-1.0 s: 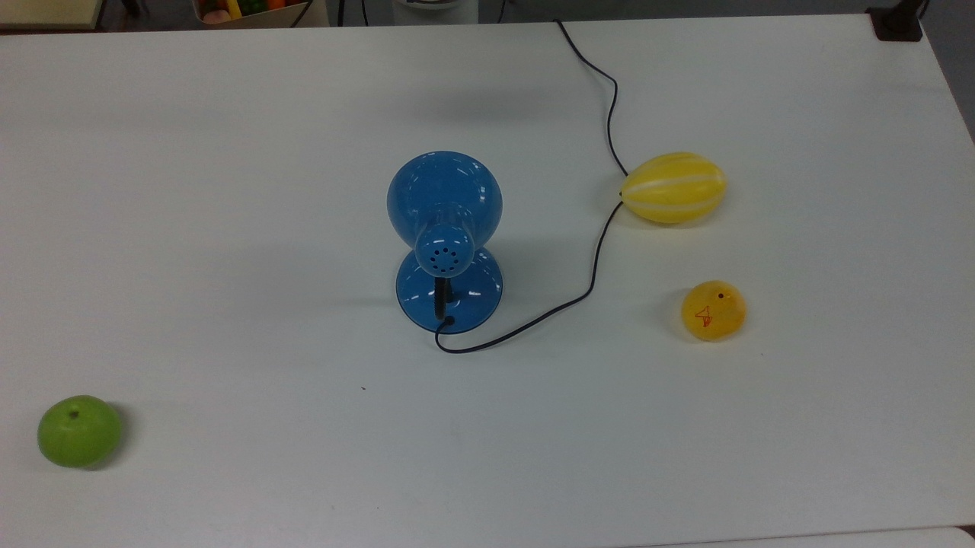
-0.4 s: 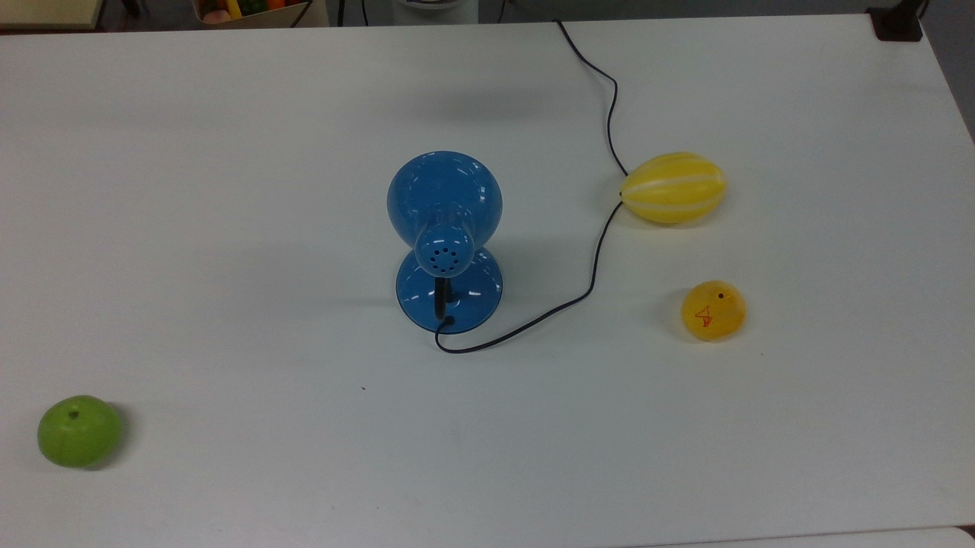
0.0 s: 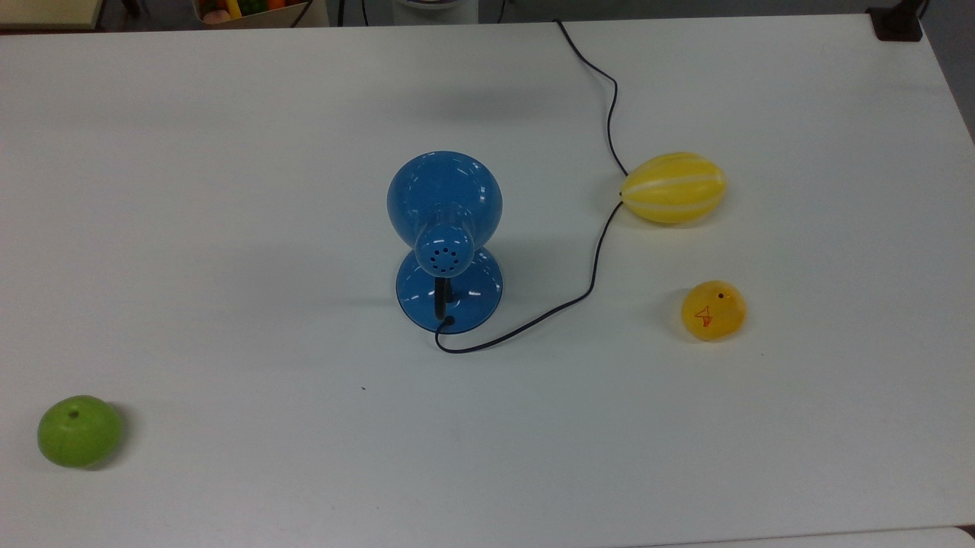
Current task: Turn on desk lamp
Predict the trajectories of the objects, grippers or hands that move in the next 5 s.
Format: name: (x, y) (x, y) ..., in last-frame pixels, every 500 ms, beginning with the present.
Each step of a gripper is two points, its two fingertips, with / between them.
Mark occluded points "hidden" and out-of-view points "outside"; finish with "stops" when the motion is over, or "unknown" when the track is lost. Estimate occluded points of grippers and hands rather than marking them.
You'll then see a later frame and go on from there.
black two-finger robot gripper: outside outside outside (389, 78)/(396, 78) (416, 162)/(423, 162) (433, 227)/(441, 227) (443, 247)/(450, 247) (445, 251)/(452, 251) (445, 255)/(452, 255) stops

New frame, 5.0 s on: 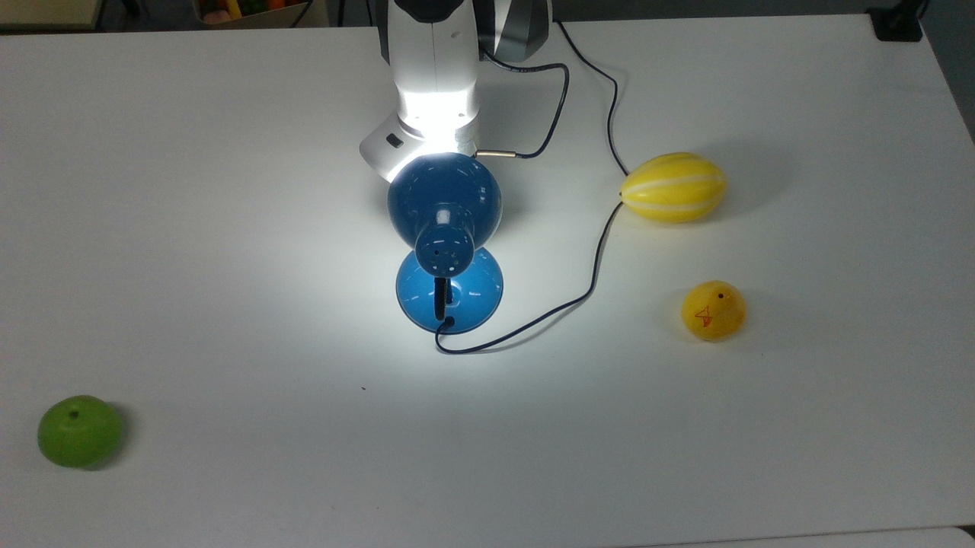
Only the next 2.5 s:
black two-finger robot gripper: (445, 260)/(452, 260) (444, 255)/(452, 255) (441, 222)/(449, 222) (430, 134)/(437, 134) (414, 72)/(421, 72) (409, 45)/(415, 45)

